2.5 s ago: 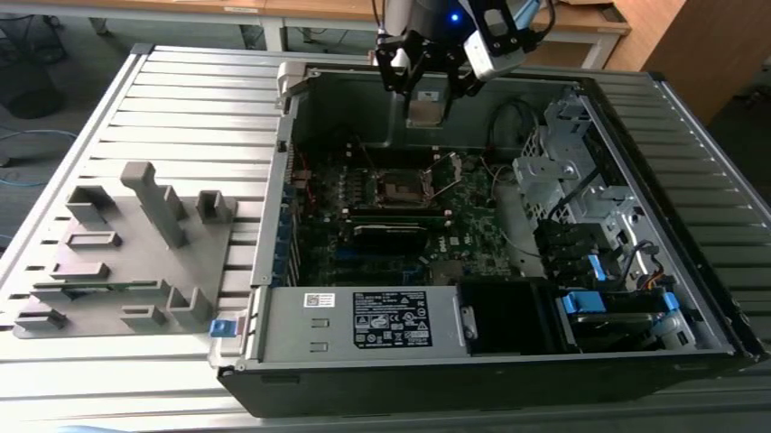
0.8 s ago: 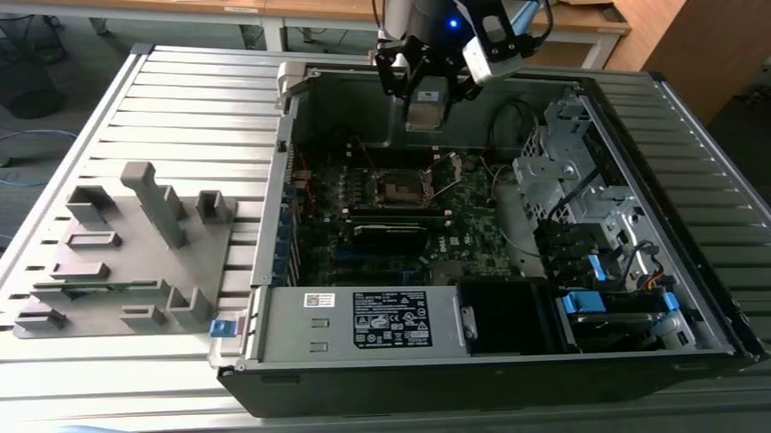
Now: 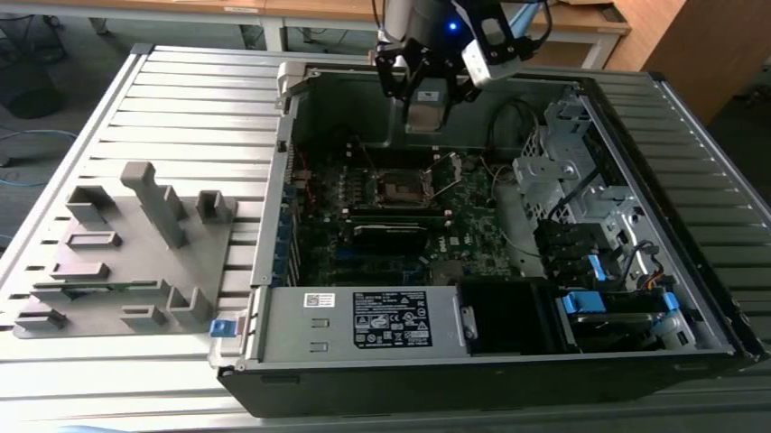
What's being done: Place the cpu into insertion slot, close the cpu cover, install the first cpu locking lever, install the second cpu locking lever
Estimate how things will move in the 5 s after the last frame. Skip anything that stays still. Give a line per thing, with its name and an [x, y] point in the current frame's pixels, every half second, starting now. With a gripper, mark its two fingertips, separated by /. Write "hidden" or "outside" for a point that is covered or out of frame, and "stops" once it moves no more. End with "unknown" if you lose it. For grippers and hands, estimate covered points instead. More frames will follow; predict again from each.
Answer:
square silver CPU: [424, 119] [424, 120] [424, 120] [423, 122] [423, 124] [423, 124] [423, 125] [422, 127] [422, 130] stops
gripper: [439, 120]/[407, 119] [439, 121]/[407, 120] [439, 121]/[407, 121] [438, 123]/[407, 122] [438, 125]/[406, 125] [438, 126]/[406, 125] [438, 126]/[406, 125] [437, 127]/[406, 126] [437, 130]/[406, 129] stops

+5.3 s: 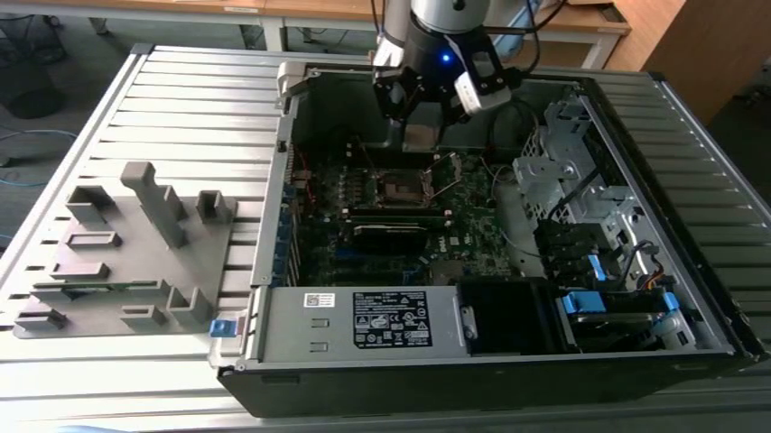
square silver CPU: [420, 137] [419, 140] [419, 140] [419, 141] [419, 144] [418, 146] [418, 149] stops

